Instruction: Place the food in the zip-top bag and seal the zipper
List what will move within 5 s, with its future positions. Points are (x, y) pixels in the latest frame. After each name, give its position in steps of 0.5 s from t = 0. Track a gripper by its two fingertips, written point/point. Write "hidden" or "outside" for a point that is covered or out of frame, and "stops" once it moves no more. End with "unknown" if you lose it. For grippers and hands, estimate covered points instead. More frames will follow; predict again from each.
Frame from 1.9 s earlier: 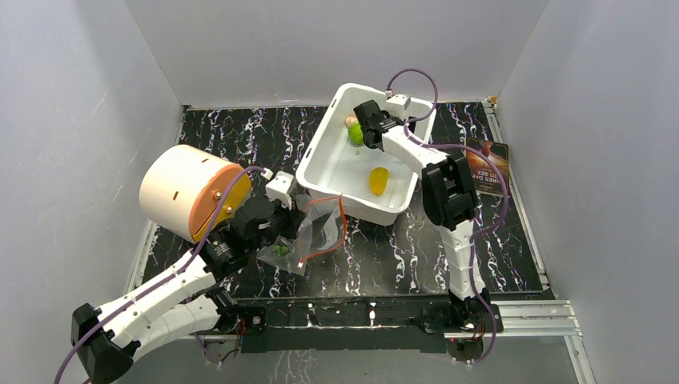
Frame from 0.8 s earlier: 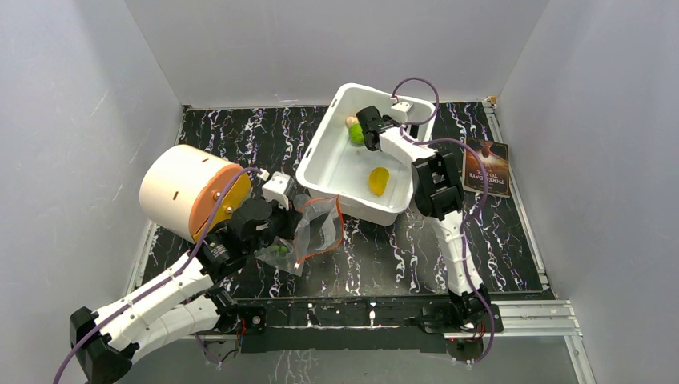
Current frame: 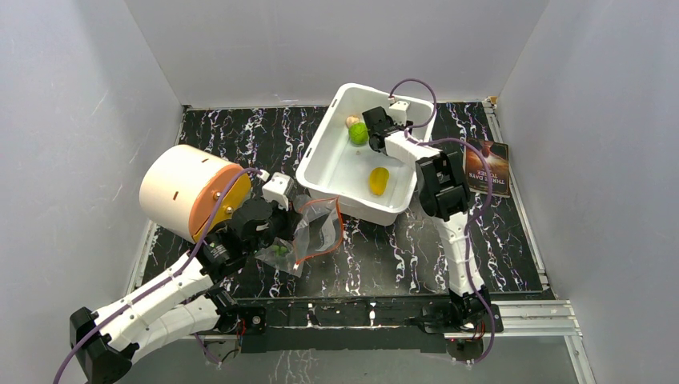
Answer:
dark red fruit: hidden hidden hidden hidden (328, 202) (319, 228) (301, 239) (294, 241) stops
robot's right gripper: (397, 142)/(407, 144) (389, 137)/(400, 139) (371, 145)/(384, 146) (336, 181)/(348, 180) (322, 208)/(333, 206) (318, 218)/(334, 215) (315, 215)/(333, 211) (336, 171)/(353, 169) (352, 137)/(375, 134) (347, 128)/(373, 122) (349, 138)/(372, 132)

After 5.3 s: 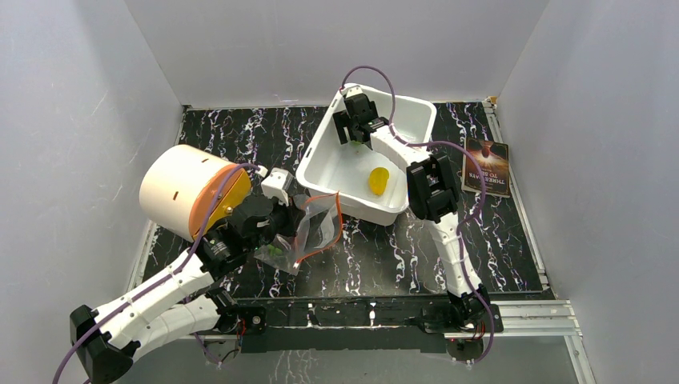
bright green round fruit: (359, 134) (359, 134) hidden hidden (358, 145) (344, 173) (327, 207) (320, 222) (303, 240) stops
robot's right gripper: (346, 134)/(367, 127) (348, 133)/(366, 127) (352, 136)/(368, 131) (354, 127)/(371, 124) (350, 149)/(366, 147) (340, 182)/(353, 177) (322, 216)/(335, 210) (321, 220)/(339, 213) (317, 214)/(334, 206) (323, 181)/(341, 174) (336, 147)/(357, 141)

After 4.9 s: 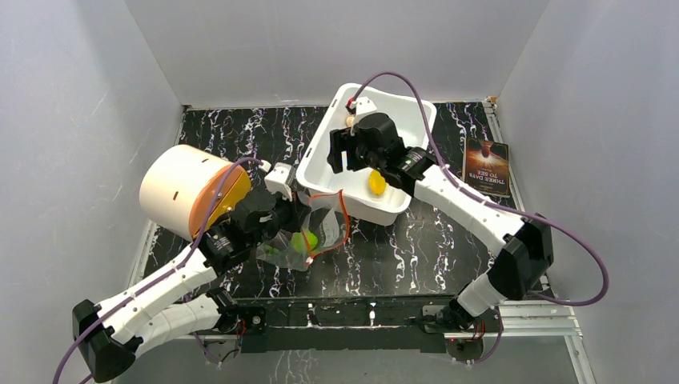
garlic bulb: (352, 122) hidden hidden hidden hidden hidden hidden hidden hidden (363, 145) (358, 162)
robot's right gripper: (329, 158)/(349, 152) (341, 147)/(360, 143) (345, 133)/(361, 130) (345, 120)/(361, 119) (344, 119)/(358, 118) (346, 124)/(361, 124) (350, 123)/(359, 122) (352, 130)/(360, 129) (357, 135)/(366, 134) (359, 148)/(368, 146) (358, 173)/(366, 170)

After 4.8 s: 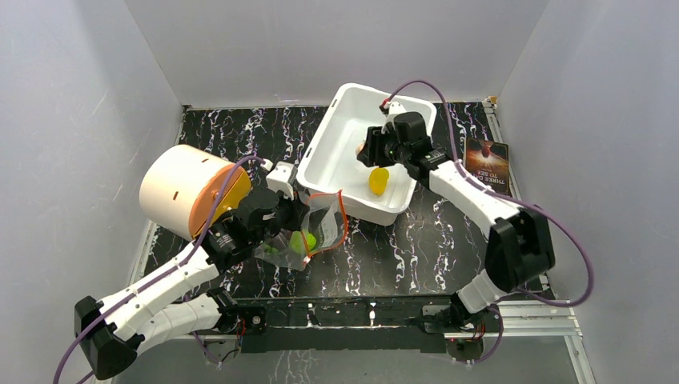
white plastic bin: (365, 154) (365, 154) (365, 154) (365, 154) (370, 152) (375, 150) (380, 147) (381, 141) (381, 139) (378, 142) (367, 154)
garlic bulb: (362, 151) (355, 174) (338, 205) (321, 235) (318, 239) (315, 241) (313, 243) (314, 244) (315, 238) (314, 233) (310, 239)
robot's left gripper: (308, 206)/(308, 206) (313, 206)/(313, 206) (316, 204)/(316, 204) (316, 203)/(316, 203) (308, 208)/(308, 208) (297, 207)/(297, 207) (297, 207)/(297, 207) (298, 208)/(298, 208) (301, 202)/(301, 202) stops
robot's right gripper: (359, 156)/(368, 154) (353, 183)/(360, 180) (326, 226)/(334, 222) (332, 215)/(351, 205) (356, 210)/(373, 192) (363, 209)/(371, 201) (338, 189)/(342, 187) (314, 164)/(329, 162) (357, 142)/(377, 149) (395, 152)/(410, 166) (402, 162)/(406, 165)

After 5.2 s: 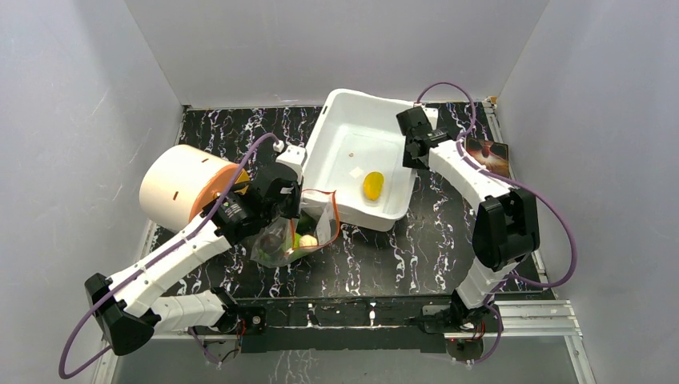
yellow starfruit: (372, 185) (380, 185) (382, 185) (382, 185) (382, 185) (380, 185) (379, 184) (382, 170) (366, 156) (350, 165) (326, 188)
robot's right gripper: (413, 164)/(417, 164) (417, 148)/(442, 149) (399, 145)/(428, 150) (375, 159)/(401, 162) (368, 183)/(395, 185) (367, 184)/(388, 184) (370, 182)/(384, 181) (369, 162)/(384, 162) (351, 144)/(365, 150) (325, 163)/(337, 173) (310, 183)/(325, 193)

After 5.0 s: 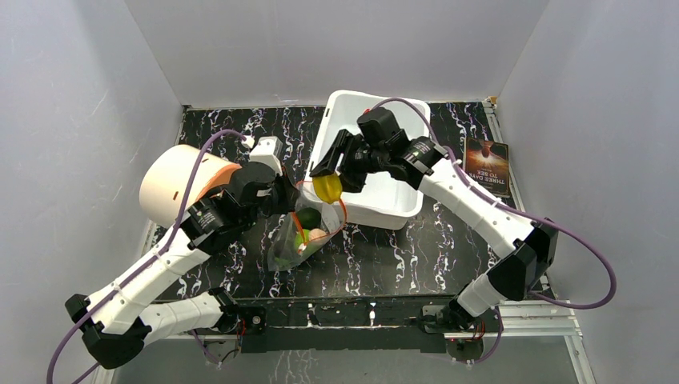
white plastic bin: (368, 159) (368, 159) (368, 159) (368, 159) (369, 156) (373, 146) (376, 138) (377, 137) (376, 147) (374, 152) (368, 147)
yellow starfruit: (327, 186) (309, 222) (301, 226) (294, 230) stops
garlic bulb: hidden hidden hidden hidden hidden (354, 197) (366, 200) (378, 206) (388, 213) (395, 219) hidden
robot's left gripper: (298, 192)/(298, 192) (302, 191)/(302, 191) (301, 195)/(301, 195) (304, 196)/(304, 196) (304, 196)/(304, 196) (305, 199)/(305, 199) (294, 207)/(294, 207) (291, 208)/(291, 208) (289, 209)/(289, 209) (293, 204)/(293, 204) (295, 201)/(295, 201)
robot's right gripper: (312, 177)/(325, 187) (309, 187)/(329, 200) (344, 159)/(365, 168) (406, 156)/(430, 161) (415, 174)/(425, 176) (425, 146)/(429, 146) (433, 120)/(437, 119) (422, 116)/(424, 114) (415, 116)/(417, 114) (416, 126)/(419, 125) (432, 137)/(435, 138)

